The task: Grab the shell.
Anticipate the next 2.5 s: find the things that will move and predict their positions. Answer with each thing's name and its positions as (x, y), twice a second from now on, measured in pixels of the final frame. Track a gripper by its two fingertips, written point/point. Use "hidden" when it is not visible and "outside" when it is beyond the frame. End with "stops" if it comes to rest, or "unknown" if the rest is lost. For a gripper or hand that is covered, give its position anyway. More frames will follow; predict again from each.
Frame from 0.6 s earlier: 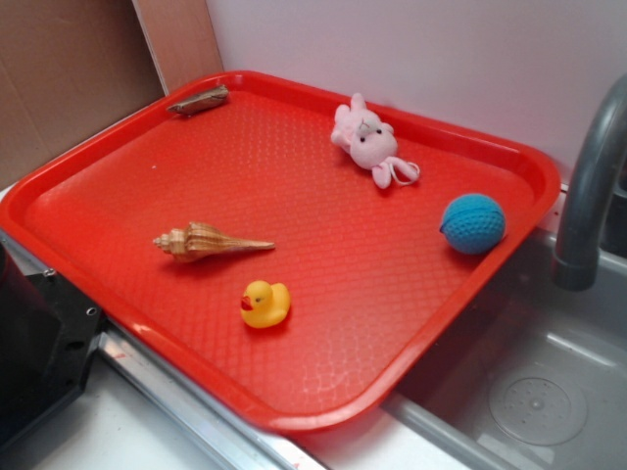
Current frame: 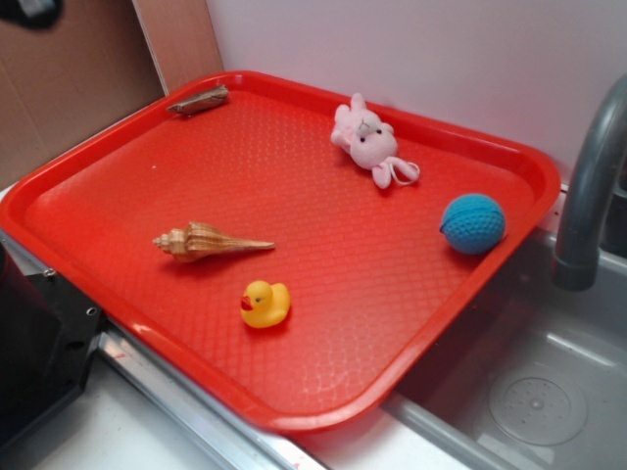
tan spiral seashell: (207, 242) (207, 242) (207, 242) (206, 239) (189, 183) (127, 45)
black robot gripper: (41, 23)/(41, 0) (130, 192)/(128, 117) (172, 264)/(169, 182) (189, 295)/(186, 219) (169, 242)/(167, 179) (129, 99)/(125, 40)

